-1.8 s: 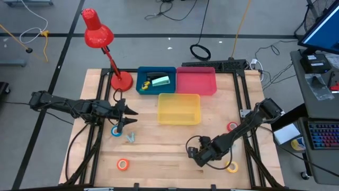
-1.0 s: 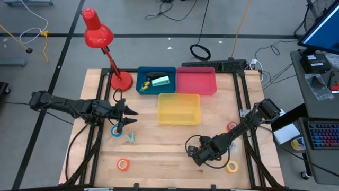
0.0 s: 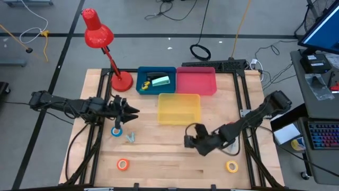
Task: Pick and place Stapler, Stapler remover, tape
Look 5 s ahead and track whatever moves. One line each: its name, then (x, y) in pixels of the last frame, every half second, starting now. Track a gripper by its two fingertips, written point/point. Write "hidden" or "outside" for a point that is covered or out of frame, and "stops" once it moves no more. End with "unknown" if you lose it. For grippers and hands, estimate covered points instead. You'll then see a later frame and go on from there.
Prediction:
small green staple remover: hidden hidden (163, 128) (164, 132) (163, 135) (160, 137) (160, 136) (159, 135) (159, 136) (158, 136) (155, 129)
robot's left gripper: (140, 112)/(139, 117) (146, 117)/(144, 121) (152, 118)/(150, 124) (159, 123)/(156, 130) (161, 127)/(159, 134) (161, 131)/(158, 138) (160, 133)/(156, 141) (162, 134)/(158, 141) (161, 137)/(159, 140) (161, 137)/(159, 139) (161, 134)/(160, 137)
robot's right gripper: (185, 144)/(186, 144) (163, 124)/(163, 124) (161, 130)/(162, 129) (164, 137)/(164, 137) (163, 138)/(163, 138) (160, 140)/(160, 141) (159, 138)/(160, 138) (158, 137)/(159, 137) (159, 137)/(159, 138) (158, 137)/(159, 137) (156, 132)/(157, 132)

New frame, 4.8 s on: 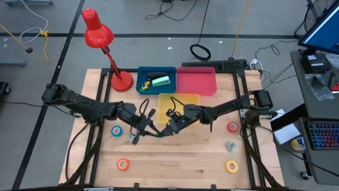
small green staple remover: (158, 135) (151, 122) (146, 105) hidden hidden hidden hidden hidden hidden hidden hidden
robot's left gripper: (161, 135)/(160, 137) (156, 131)/(155, 133) (148, 104)/(148, 106) (150, 85)/(151, 87) (148, 77)/(149, 79) (143, 74)/(145, 75) (145, 76)/(146, 77) (143, 76)/(146, 78) (141, 71)/(146, 75) (151, 83)/(154, 89) (143, 108)/(144, 115)
robot's right gripper: (157, 134)/(157, 134) (156, 132)/(157, 133) (158, 134)/(159, 134) (167, 129)/(169, 126) (183, 113)/(184, 112) (185, 110)/(185, 108) (185, 109)/(186, 107) (184, 108)/(184, 107) (184, 109)/(185, 107) (185, 111)/(186, 110) (197, 117)/(198, 116)

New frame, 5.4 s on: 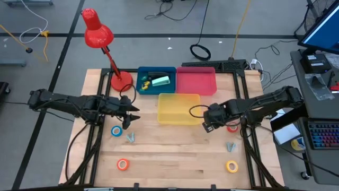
red tape roll: (233, 127) (233, 127) hidden hidden hidden hidden hidden hidden hidden hidden (211, 118)
robot's right gripper: (214, 125)/(215, 124) (230, 124)/(231, 124) (230, 130)/(232, 129) (228, 130)/(230, 130) (229, 131)/(231, 130) (230, 131)/(231, 130) (229, 130)/(232, 129) (227, 129)/(233, 127) (228, 129)/(234, 128) (227, 130)/(229, 130) (201, 121)/(201, 121)

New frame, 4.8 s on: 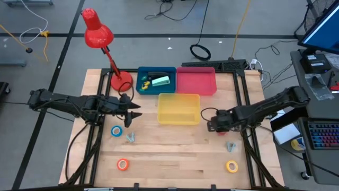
red tape roll: (222, 131) (201, 100) (203, 77) (200, 75) hidden hidden (204, 86) hidden hidden hidden (204, 86)
robot's left gripper: (141, 107)/(143, 114) (145, 104)/(146, 111) (145, 102)/(146, 109) (145, 102)/(146, 108) (145, 102)/(146, 108) (145, 102)/(146, 108) (145, 102)/(146, 108) (144, 104)/(146, 111) (126, 119)/(128, 125) (118, 118)/(123, 122) (115, 126)/(121, 129)
robot's right gripper: (218, 130)/(219, 130) (197, 98)/(198, 98) (198, 78)/(199, 78) (197, 77)/(198, 77) (197, 82)/(198, 81) (203, 84)/(204, 84) (202, 85)/(205, 83) (198, 82)/(201, 81) (196, 87)/(199, 84) (199, 87)/(201, 85) (200, 87)/(202, 84)

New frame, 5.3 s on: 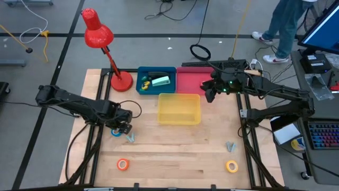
blue tape roll: (117, 131) (117, 131) (114, 132) (123, 129) (144, 118) (157, 113) (163, 106) (164, 104) stops
robot's left gripper: (115, 130)/(121, 133) (113, 133)/(119, 136) (117, 135)/(120, 137) (121, 137)/(122, 137) (147, 120)/(147, 121) (159, 115)/(158, 116) (164, 110)/(164, 111) (164, 107)/(163, 107) stops
robot's right gripper: (200, 87)/(202, 84) (200, 87)/(202, 84) (200, 87)/(202, 84) (200, 87)/(202, 84) (187, 91)/(188, 87) (178, 100)/(178, 96) (173, 105)/(173, 97) (170, 102)/(170, 95) (167, 102)/(167, 96) (165, 102)/(166, 97) (165, 100)/(165, 99)

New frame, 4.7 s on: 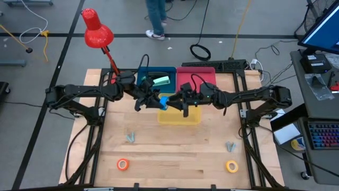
blue tape roll: (164, 103) (166, 99) (176, 87) (198, 72) (205, 73) (207, 77) stops
robot's left gripper: (165, 107)/(164, 108) (166, 103)/(163, 106) (161, 103)/(158, 105) (164, 96)/(163, 100) (164, 93)/(164, 97) (165, 92)/(165, 96) (165, 93)/(165, 97) (166, 100)/(165, 107) (166, 108)/(164, 114) stops
robot's right gripper: (165, 102)/(165, 98) (165, 101)/(165, 100) (178, 83)/(178, 82) (202, 71)/(202, 71) (208, 72)/(208, 71) (207, 75)/(209, 73) (206, 73)/(209, 70) (209, 106)/(212, 104) (226, 132)/(230, 132) (229, 155)/(233, 155) (225, 171)/(230, 171)

